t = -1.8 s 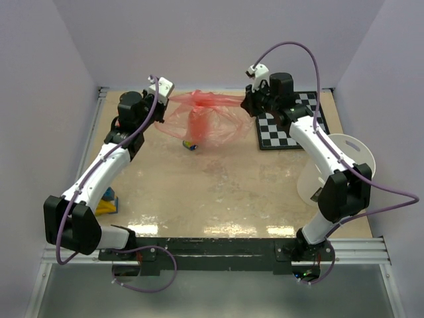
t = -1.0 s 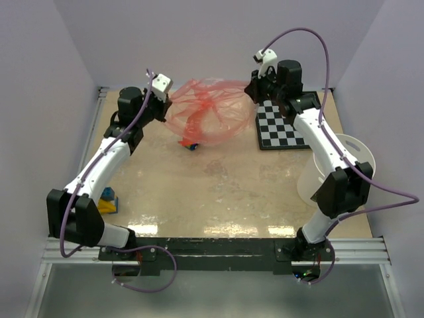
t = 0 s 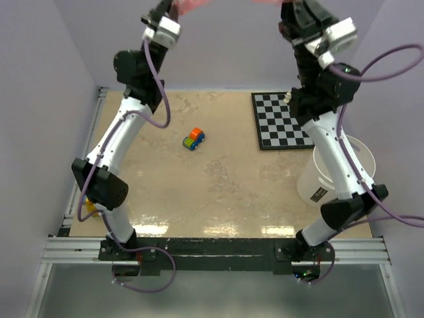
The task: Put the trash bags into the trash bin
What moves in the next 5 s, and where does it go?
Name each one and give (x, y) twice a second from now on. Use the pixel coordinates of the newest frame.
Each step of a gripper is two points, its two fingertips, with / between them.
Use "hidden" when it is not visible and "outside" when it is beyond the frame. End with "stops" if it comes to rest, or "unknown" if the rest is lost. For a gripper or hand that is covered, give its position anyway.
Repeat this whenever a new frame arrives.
red translucent trash bag: (229, 0) (227, 165) (219, 158) (233, 79) (238, 52) (223, 165) (220, 99) (217, 55) (219, 85) (221, 115) (223, 121)
robot's left gripper: outside (197, 143)/(197, 143) (190, 128)/(190, 128) (184, 28)/(184, 28) (213, 54)/(213, 54) (200, 146)/(200, 146) (186, 92)/(186, 92) (209, 7)/(209, 7) (215, 162)/(215, 162) (194, 140)/(194, 140) (184, 109)/(184, 109)
robot's right gripper: outside (254, 140)/(254, 140) (233, 123)/(233, 123) (243, 12)/(243, 12) (266, 27)/(266, 27) (264, 133)/(264, 133) (237, 91)/(237, 91) outside (251, 163)/(251, 163) (247, 128)/(247, 128) (259, 79)/(259, 79)

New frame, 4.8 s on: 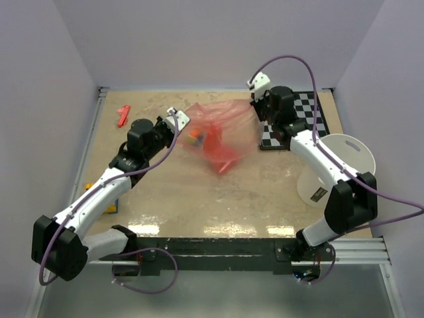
red translucent trash bag: (222, 131) (223, 110) (221, 116) (224, 73) (238, 28) (221, 153) (230, 148) (223, 36) (214, 146) (229, 169) (220, 138)
robot's left gripper: (179, 124)/(179, 124) (176, 110)/(176, 110) (183, 105)/(183, 105) (198, 44)/(198, 44) (217, 7)/(217, 7) (203, 158)/(203, 158) (191, 134)/(191, 134) outside (201, 171)/(201, 171) (196, 153)/(196, 153) (167, 110)/(167, 110)
robot's right gripper: (257, 104)/(257, 104) (267, 80)/(267, 80) (256, 83)/(256, 83) (242, 28)/(242, 28) outside (260, 141)/(260, 141) (246, 117)/(246, 117) outside (265, 164)/(265, 164) (252, 129)/(252, 129) (279, 93)/(279, 93)

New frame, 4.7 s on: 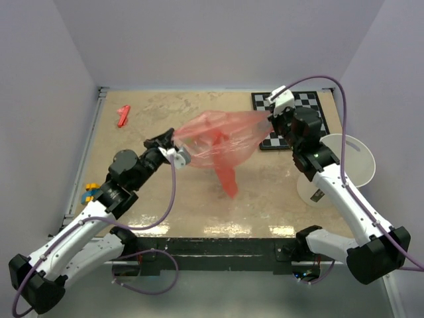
red translucent trash bag: (222, 141) (217, 134) (213, 127) (210, 118) (211, 118) (212, 119) (214, 117) (218, 122) (216, 128) (221, 121) (219, 118)
robot's left gripper: (173, 129)/(173, 129) (176, 96)/(176, 96) (195, 97)/(195, 97) (192, 83)/(192, 83) (194, 75)/(194, 75) (187, 74)/(187, 74) (186, 86)/(186, 86) (187, 89)/(187, 89) (182, 90)/(190, 101) (192, 98)/(209, 118) (206, 102)/(206, 102)
robot's right gripper: (273, 112)/(273, 112) (263, 91)/(278, 81) (236, 99)/(246, 82) (214, 123)/(219, 103) (201, 117)/(207, 99) (212, 114)/(214, 109) (221, 129)/(228, 106) (225, 129)/(232, 105) (225, 122)/(225, 122) (220, 110)/(220, 110) (220, 108)/(220, 108)

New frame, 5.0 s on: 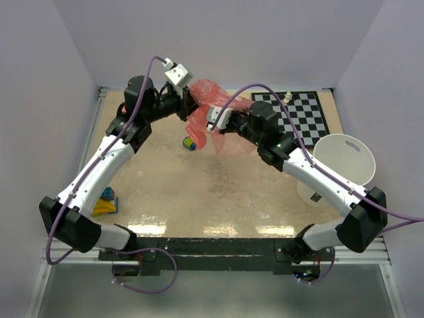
red translucent trash bag: (219, 117) (218, 117) (216, 116) (213, 115) (217, 116) (218, 114) (215, 110) (209, 115) (210, 124) (212, 131) (211, 120)
robot's left gripper: (204, 99)/(204, 99) (182, 97)/(182, 97) (179, 97)/(179, 97) (176, 94)/(176, 94) (179, 92)/(179, 92) (185, 91)/(185, 91) (173, 83)/(173, 83) (170, 82)/(170, 82) (170, 106)/(170, 106) (175, 125)/(177, 127) (176, 120)/(176, 121)
robot's right gripper: (221, 107)/(221, 107) (232, 103)/(232, 103) (228, 108)/(228, 107) (227, 129)/(231, 105) (222, 129)/(231, 103) (196, 118)/(203, 94) (220, 102)/(238, 65) (228, 121)/(248, 100) (247, 108)/(247, 108) (248, 113)/(248, 113) (254, 113)/(254, 113)

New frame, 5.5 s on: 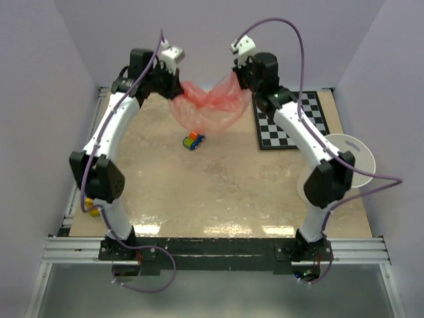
red translucent trash bag: (210, 106) (228, 46) (231, 116) (215, 116) (235, 33) (214, 138) (222, 159) (208, 54) (232, 38) (227, 126) (229, 152)
robot's left gripper: (183, 91)/(183, 91) outside (195, 161)/(195, 161) (184, 110)/(184, 110) outside (207, 161)/(207, 161) (189, 144)/(189, 144) (171, 49)/(171, 49) (217, 79)/(217, 79) (200, 153)/(200, 153) (184, 154)/(189, 161)
robot's right gripper: (240, 71)/(240, 71) outside (251, 159)/(251, 159) (243, 103)/(243, 103) outside (251, 144)/(251, 144) (249, 128)/(249, 128) (254, 21)/(254, 21) (245, 58)/(245, 58) (241, 131)/(241, 131) (267, 109)/(267, 109)

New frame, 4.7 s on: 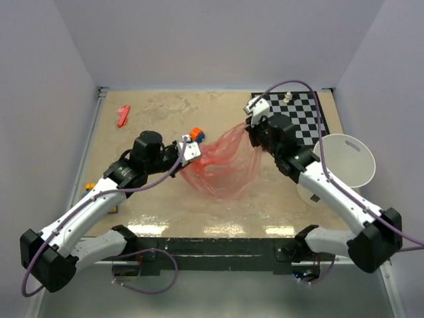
red translucent trash bag: (225, 163) (232, 144) (229, 142) (229, 142) (232, 140) (222, 123) (218, 58) (227, 82) (231, 178) (218, 113) (225, 10)
robot's left gripper: (193, 159)/(193, 159) (191, 154)/(193, 157) (196, 124)/(197, 126) (197, 123)/(201, 131) (196, 123)/(198, 131) (190, 116)/(190, 116) (176, 30)/(176, 30) (211, 54)/(211, 54) (188, 151)/(188, 151) (174, 91)/(174, 91) outside
robot's right gripper: (248, 125)/(248, 125) (262, 107)/(262, 107) (261, 110)/(261, 110) (256, 108)/(256, 108) (256, 108)/(256, 108) (256, 107)/(256, 107) (251, 7)/(251, 7) (287, 8)/(287, 8) (267, 126)/(267, 126) (248, 75)/(248, 75) outside

